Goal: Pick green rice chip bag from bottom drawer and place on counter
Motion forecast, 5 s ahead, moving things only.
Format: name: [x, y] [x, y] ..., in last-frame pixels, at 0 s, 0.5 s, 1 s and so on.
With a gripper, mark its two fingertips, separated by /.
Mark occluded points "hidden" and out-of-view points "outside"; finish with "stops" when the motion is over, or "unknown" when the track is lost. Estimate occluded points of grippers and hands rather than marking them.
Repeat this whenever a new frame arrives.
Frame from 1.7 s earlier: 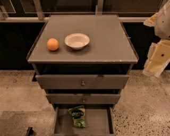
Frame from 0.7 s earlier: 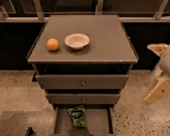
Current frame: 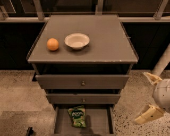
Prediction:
white robot gripper: [133, 122]/[144, 73] [124, 127]/[139, 84] [115, 133]/[134, 95] [109, 135]/[131, 103] [107, 135]/[128, 106] [102, 135]/[123, 110] [92, 135]/[115, 114] [86, 135]/[106, 114] [83, 135]/[105, 114] [78, 133]/[100, 113] [75, 131]/[96, 111]

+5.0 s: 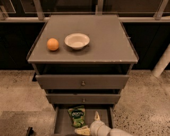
green rice chip bag: [78, 116] [78, 116] [78, 116] [78, 116] [78, 116] [78, 116] [78, 116] [77, 116] [75, 117] [72, 118] [72, 118]
white robot gripper: [75, 131]/[96, 111] [73, 126]/[93, 109] [71, 123]/[91, 108] [70, 121]/[89, 107] [68, 121]/[87, 109] [66, 122]/[85, 112] [65, 125]/[84, 115] [65, 126]/[83, 117] [68, 124]/[80, 117] [70, 123]/[78, 118] [70, 123]/[77, 119]

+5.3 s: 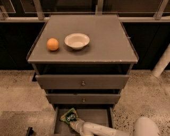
green rice chip bag: [72, 118] [76, 123] [82, 125] [87, 125] [89, 122] [91, 119] [94, 111] [94, 107] [95, 102] [95, 86] [95, 70]
white robot gripper: [70, 122]/[77, 119] [76, 128]/[81, 124] [84, 132]/[89, 127] [90, 132]/[95, 127] [92, 128]/[97, 123] [94, 125]/[98, 119] [98, 118]/[102, 112] [99, 114]/[103, 107] [101, 110]/[105, 102] [102, 95]/[105, 86] [103, 79]/[106, 69]

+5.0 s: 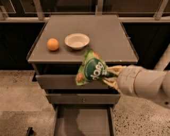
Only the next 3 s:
green rice chip bag: [95, 70] [94, 46] [97, 42] [100, 38] [105, 37] [105, 37] [105, 38]
white robot gripper: [103, 79]/[106, 69] [105, 55]/[108, 44] [105, 51]/[109, 41] [107, 46]/[111, 37] [110, 43]/[114, 35] stops

